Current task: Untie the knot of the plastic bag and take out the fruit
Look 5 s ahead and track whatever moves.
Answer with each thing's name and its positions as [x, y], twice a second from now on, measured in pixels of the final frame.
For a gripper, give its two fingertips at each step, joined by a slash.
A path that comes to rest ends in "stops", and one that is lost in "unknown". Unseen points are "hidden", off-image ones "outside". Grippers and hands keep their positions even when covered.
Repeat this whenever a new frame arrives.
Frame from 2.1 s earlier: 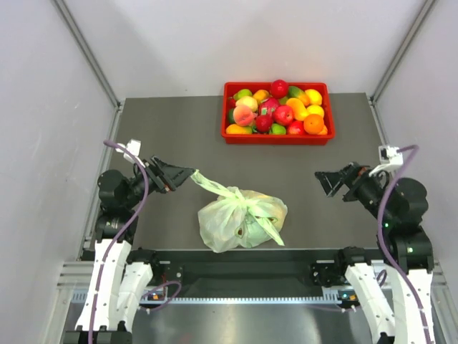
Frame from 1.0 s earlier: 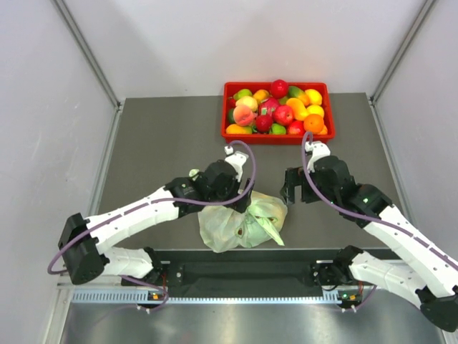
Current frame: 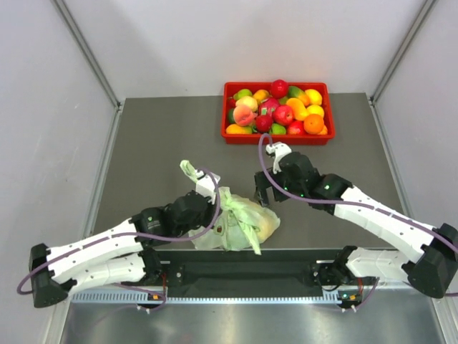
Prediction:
light green plastic bag: [233, 220] [229, 221] [228, 219] [239, 208] [241, 206] [240, 207] [241, 205] [245, 200] [242, 215] stops
small green striped watermelon: [240, 233] [236, 234] [237, 231] [245, 220] [247, 218] [246, 220] [246, 219] [246, 217] [243, 224] stops
yellow lemon-like fruit: [265, 226] [261, 227] [261, 223] [269, 216] [269, 218] [268, 220] [269, 219] [268, 215] [266, 224] stops
robot's left gripper: [218, 209]/[220, 210] [218, 208]/[220, 209] [216, 206]/[218, 208] [209, 201]/[212, 202] [203, 198]/[205, 199] [207, 199]/[209, 200] [205, 198]/[208, 198] [193, 190]/[212, 194] [224, 176]/[248, 192] [235, 196]/[250, 219] [238, 212]/[239, 214]
robot's right gripper: [255, 196]/[277, 186] [238, 209]/[254, 193] [238, 209]/[240, 207] [271, 180]/[271, 180] [276, 188]/[300, 185] [245, 204]/[268, 187] [282, 183]/[285, 182] [311, 176]/[314, 177] [293, 183]/[309, 182] stops

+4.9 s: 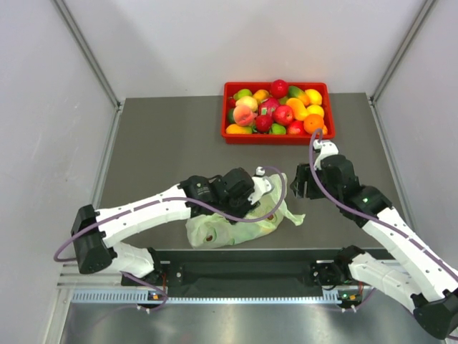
light green plastic bag: [242, 215] [240, 213] [231, 219] [231, 219] [230, 218] [229, 214] [230, 195] [232, 173] [231, 186] [234, 188] [237, 190]
small green striped watermelon: [243, 224] [245, 224] [241, 229] [241, 229] [241, 229] [241, 229] [242, 214] [240, 187] [233, 200] [235, 203] [237, 205]
yellow banana bunch: hidden hidden [235, 221] [235, 221] [235, 221] [235, 219] [233, 198] [229, 167] [238, 184] stops
yellow lemon-like fruit: [266, 224] [267, 223] [263, 227] [263, 227] [263, 227] [262, 227] [261, 212] [258, 184] [258, 188] hidden hidden
robot's left gripper: [237, 209]/[243, 217] [224, 195]/[224, 195] [205, 190]/[205, 190] [196, 188]/[196, 188] [198, 190]/[198, 190] [196, 190]/[196, 190] [191, 181]/[191, 181] [197, 174]/[197, 174] [189, 189]/[214, 194] [196, 163]/[223, 175] [215, 157]/[238, 177]
robot's right gripper: [292, 185]/[310, 183] [292, 170]/[311, 167] [253, 165]/[275, 150] [232, 194]/[247, 174] [233, 191]/[244, 179] [236, 182]/[244, 175] [242, 159]/[242, 158] [245, 135]/[246, 135] [254, 175]/[254, 175] [252, 169]/[252, 169] [250, 169]/[251, 169]

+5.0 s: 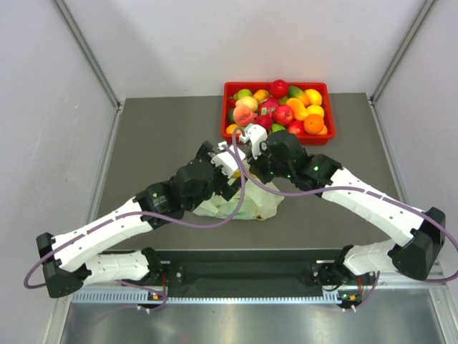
light green plastic bag: [237, 190] [236, 189] [236, 189] [235, 193] [231, 195] [222, 194] [219, 187] [224, 191] [223, 191] [221, 192] [218, 194]
small green striped watermelon: [237, 205] [237, 205] [237, 205] [237, 205] [236, 207] [233, 207] [230, 199] [230, 200] [230, 200] [230, 199] [232, 195]
yellow banana bunch: [235, 183] [235, 183] [235, 183] [229, 185] [226, 185] [219, 184] [219, 180] [220, 188] [220, 188] [221, 188] [225, 186]
brown longan cluster: hidden [210, 193] [210, 193] [207, 194] [204, 195] [203, 200] hidden hidden hidden hidden [209, 205]
robot's left gripper: [215, 156]/[237, 176] [224, 159]/[240, 179] [232, 165]/[232, 165] [218, 166]/[218, 166] [217, 163]/[217, 163] [210, 159]/[210, 159] [201, 150]/[201, 150] [200, 165]/[200, 165] [216, 160]/[230, 169] [218, 170]/[226, 176] [219, 174]/[219, 174]
robot's right gripper: [250, 170]/[250, 169] [251, 173]/[251, 173] [249, 176]/[251, 174] [244, 167]/[264, 156] [234, 189]/[256, 179] [246, 185]/[248, 184] [252, 155]/[253, 155] [274, 171]/[294, 164] [271, 173]/[298, 163] [258, 185]/[281, 175] [234, 187]/[256, 184]

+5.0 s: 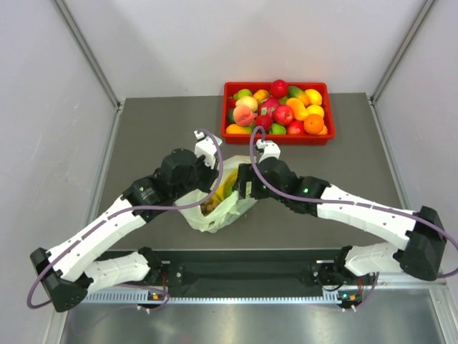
light green plastic bag: [218, 194] [218, 194] [218, 193] [223, 190] [216, 181] [219, 172] [224, 184] [220, 188] [219, 187] [221, 187] [223, 184]
small green striped watermelon: [232, 194] [232, 194] [233, 195] [235, 194] [232, 188] [231, 178] [232, 188] stops
yellow banana bunch: [225, 186] [224, 186] [225, 183] [225, 180] [223, 172] [218, 165] [220, 184] stops
brown longan cluster: [209, 205] [210, 205] [207, 202] hidden hidden hidden [202, 202] stops
yellow lemon-like fruit: hidden hidden [246, 183] [248, 182] [241, 174] [239, 169] [246, 179] hidden hidden hidden hidden
robot's left gripper: [219, 173]/[219, 173] [219, 171]/[219, 171] [213, 170]/[213, 170] [202, 152]/[202, 152] [198, 129]/[198, 129] [202, 131]/[202, 131] [210, 181]/[210, 181] [203, 181]/[203, 181] [203, 177]/[203, 177] [205, 173]/[205, 173] [207, 176]/[207, 176]
robot's right gripper: [233, 188]/[256, 184] [226, 187]/[246, 187] [249, 185]/[249, 185] [274, 178]/[274, 177] [266, 171]/[267, 171] [265, 175]/[265, 175] [277, 178]/[279, 178] [245, 197]/[263, 183] [228, 207]/[229, 205] [223, 190]/[240, 182] [224, 187]/[244, 181]

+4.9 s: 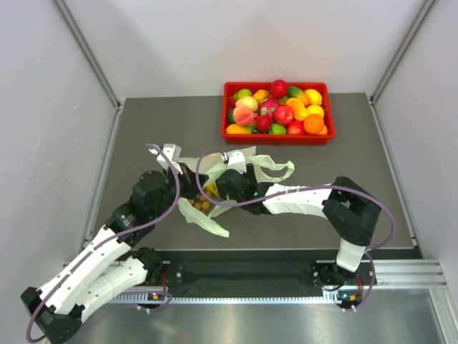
light green plastic bag: [223, 184] [224, 183] [224, 183] [222, 187] [228, 186] [228, 197] [232, 200] [233, 197] [231, 195] [214, 182] [207, 182]
small green striped watermelon: [233, 189] [233, 188] [234, 189] [247, 210] [266, 202] [261, 203] [268, 234] [278, 250] [292, 169] [314, 115] [318, 102]
yellow banana bunch: [218, 184] [218, 183] [220, 185] [222, 188] [227, 191] [234, 195] [228, 198] [225, 196] [220, 196] [212, 185] [203, 182]
brown longan cluster: [201, 201] [203, 201] [203, 200] [204, 201] [205, 205] [217, 212] [218, 212] [218, 210] [214, 209] hidden [180, 194]
yellow lemon-like fruit: hidden hidden hidden [247, 180] [249, 179] [250, 190] [252, 199] [249, 198] hidden [220, 192] [215, 190]
robot's left gripper: [207, 176]/[207, 176] [207, 177]/[207, 177] [207, 179]/[207, 179] [209, 179]/[209, 179] [212, 177]/[212, 177] [211, 177]/[211, 177] [205, 170]/[205, 170] [199, 165]/[199, 165] [193, 160]/[193, 160] [192, 130]/[192, 130] [195, 139]/[195, 139]
robot's right gripper: [224, 187]/[244, 181] [224, 186]/[245, 181] [227, 188]/[245, 184] [239, 209]/[255, 201] [261, 204]/[273, 189] [251, 204]/[263, 189] [260, 241]/[269, 226] [278, 258]/[273, 235] [282, 172]/[301, 160] [307, 103]/[329, 106] [311, 98]/[328, 104]

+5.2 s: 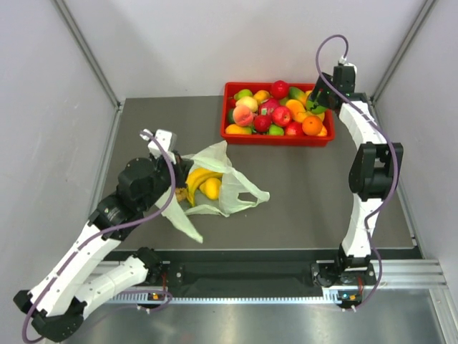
light green plastic bag: [207, 184] [206, 186] [206, 187] [203, 188] [202, 189] [201, 190] [199, 190] [196, 190] [192, 191] [195, 191] [200, 193]
yellow banana bunch: [200, 182] [197, 183] [197, 184] [197, 185] [197, 185] [197, 186] [196, 186] [194, 187] [193, 188] [196, 193] [201, 201]
brown longan cluster: [180, 194] [177, 202] [177, 204] [177, 205] [176, 206] [175, 208] [175, 208] [175, 208] [175, 208] [178, 207] [182, 206]
robot's left gripper: [192, 161]/[192, 161] [190, 178]/[190, 178] [190, 182]/[190, 182] [188, 183]/[188, 183] [187, 185]/[187, 185] [186, 187]/[186, 187] [184, 190]/[184, 190] [179, 188]/[179, 188] [180, 190]/[180, 190] [181, 192]/[181, 192] [184, 189]/[184, 189]
robot's right gripper: [311, 98]/[327, 104] [307, 88]/[324, 95] [301, 92]/[321, 99] [309, 79]/[330, 86] [287, 104]/[311, 103] [246, 214]/[255, 200] [202, 220]/[211, 209] [177, 205]/[192, 194] [182, 200]/[191, 195] [188, 201]/[197, 197] [209, 216]/[211, 214]

